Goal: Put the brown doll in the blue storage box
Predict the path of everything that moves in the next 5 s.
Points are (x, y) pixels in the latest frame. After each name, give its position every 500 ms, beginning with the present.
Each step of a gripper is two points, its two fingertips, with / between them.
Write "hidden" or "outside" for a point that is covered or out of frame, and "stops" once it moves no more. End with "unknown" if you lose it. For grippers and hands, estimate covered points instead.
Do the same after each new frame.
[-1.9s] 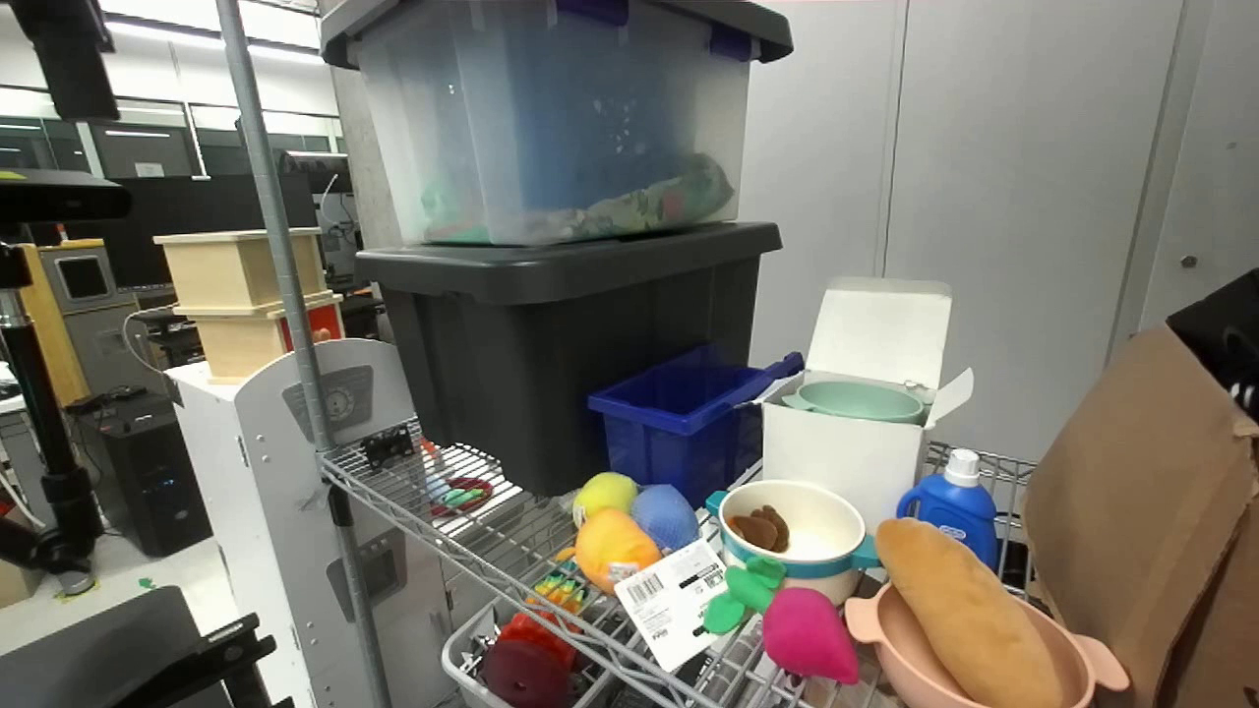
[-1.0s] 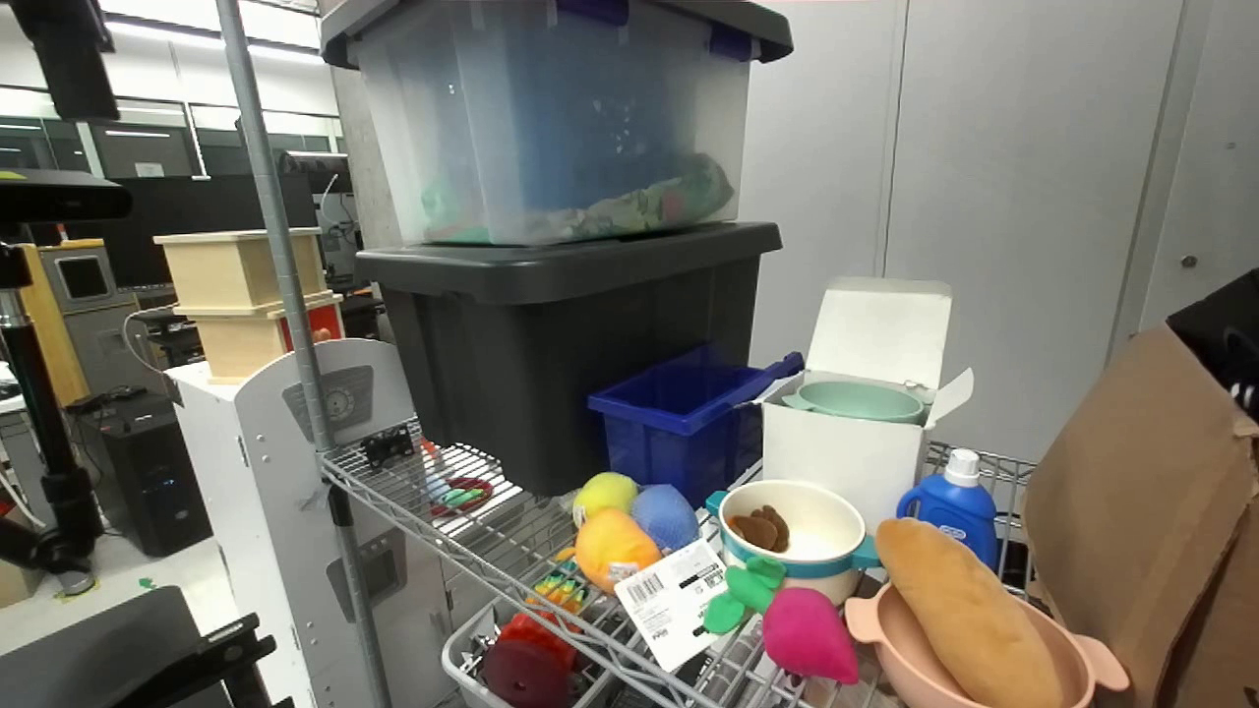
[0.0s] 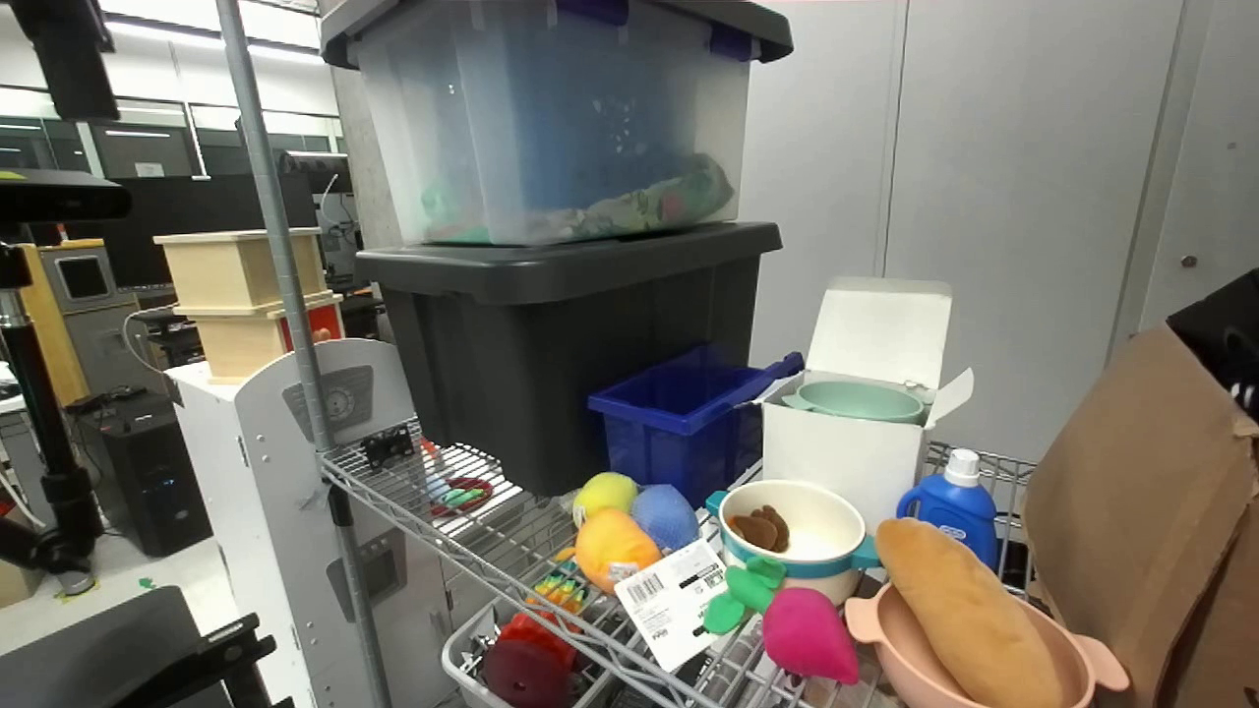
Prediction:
gripper: outside/(90, 116) outside/(90, 116) outside/(90, 116) (24, 7)/(123, 115) (316, 53)/(329, 127) (554, 224)/(481, 248) (697, 345)/(598, 347) (885, 418)/(751, 410) (990, 505)/(841, 483) (994, 499)/(862, 481) (989, 510)/(867, 488)

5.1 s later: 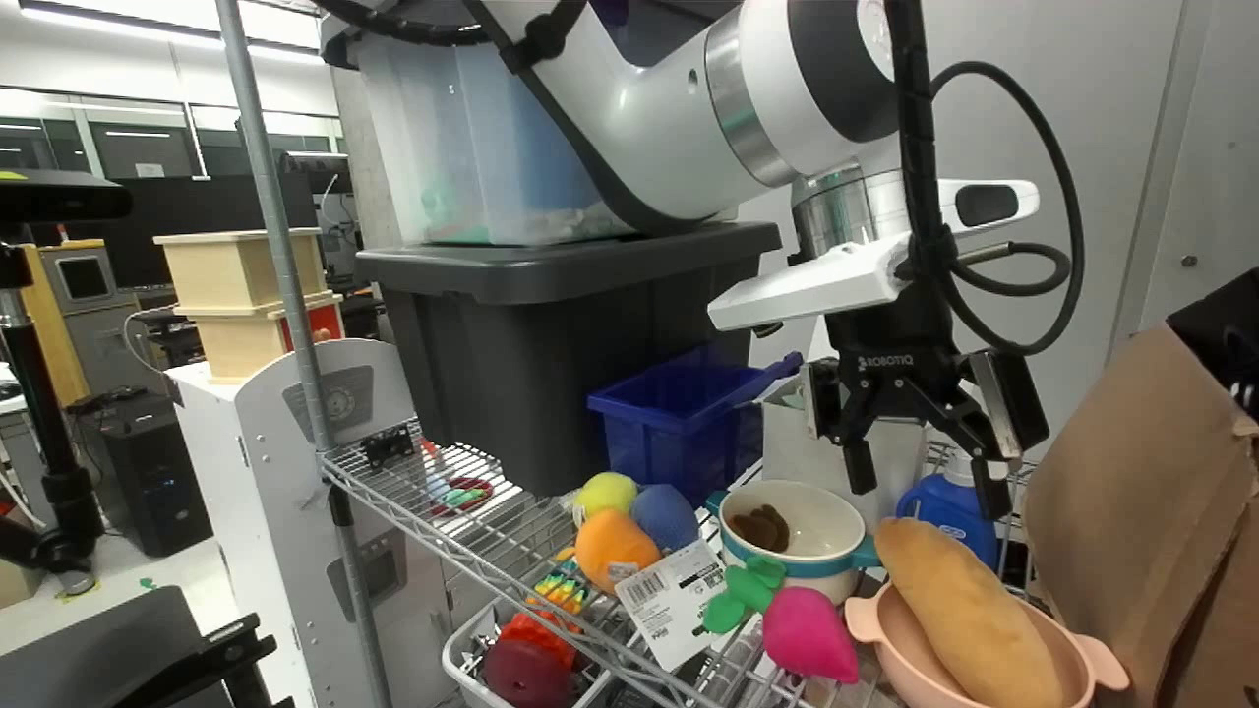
brown plush bread loaf: (968, 616) (968, 618) (972, 623) (968, 627) (973, 602) (958, 496) (876, 349) (772, 317) (678, 344) (628, 361) (642, 359)
gripper: (992, 515)/(870, 492) (1011, 567)/(886, 534) (987, 600)/(869, 562) (957, 620)/(886, 594) (944, 584)/(922, 577) (949, 492)/(933, 488) (861, 330)/(848, 330) (761, 301)/(751, 301) (643, 337)/(634, 335) (622, 346)/(615, 345) (628, 345)/(622, 343)

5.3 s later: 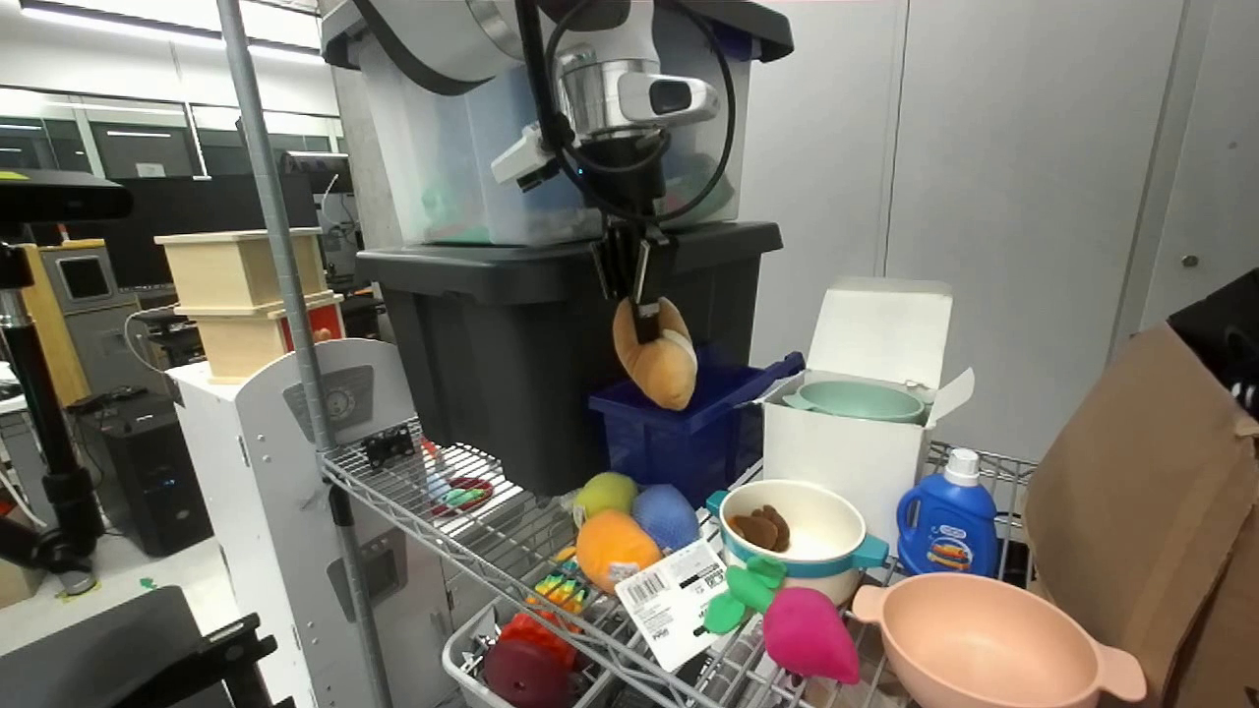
brown plush bread loaf: (655, 356) (681, 374) (686, 370) (690, 362) (689, 346) (703, 361) (681, 407) (683, 439) stops
gripper: (648, 340)/(643, 338) (674, 359)/(669, 357) (679, 360)/(675, 357) (684, 350)/(679, 348) (684, 334)/(679, 332) (695, 331)/(677, 321) (707, 320)/(680, 308) (709, 319)/(679, 308) (753, 300)/(708, 293) (743, 272)/(680, 272) (582, 260)/(515, 270)

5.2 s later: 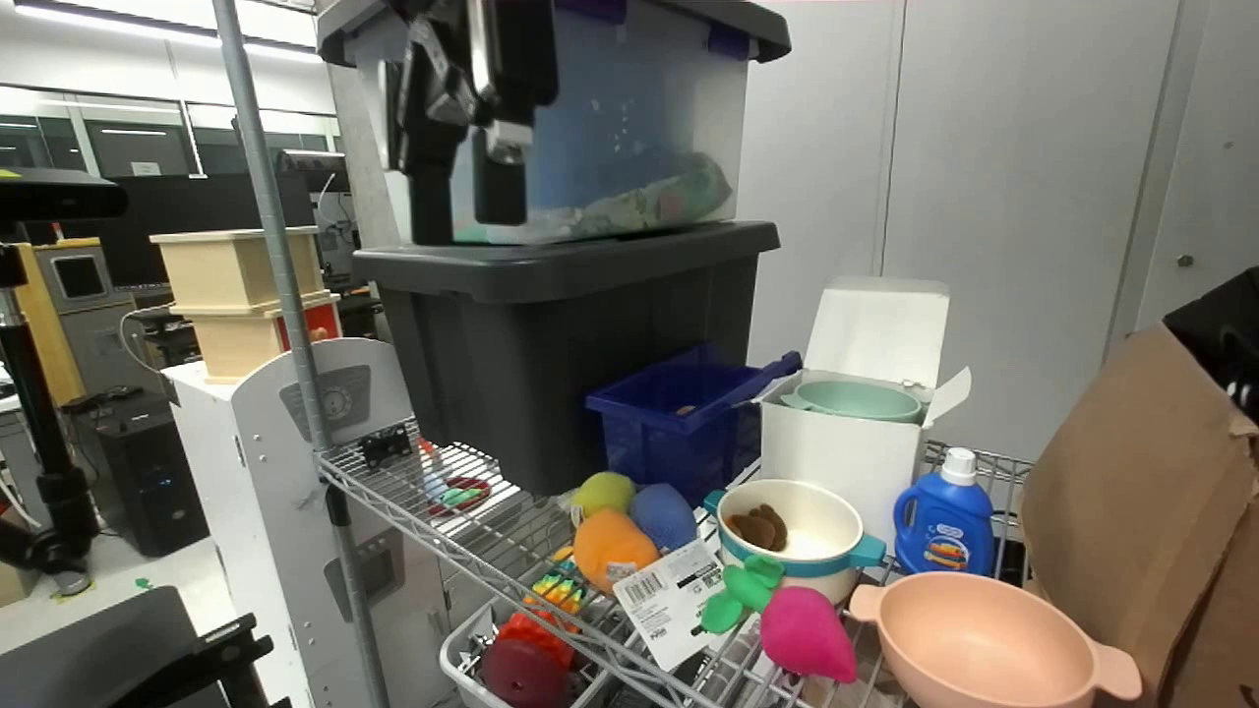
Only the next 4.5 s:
gripper: (498, 225)/(436, 244) (255, 60)/(229, 130) (240, 71)/(218, 138) stops

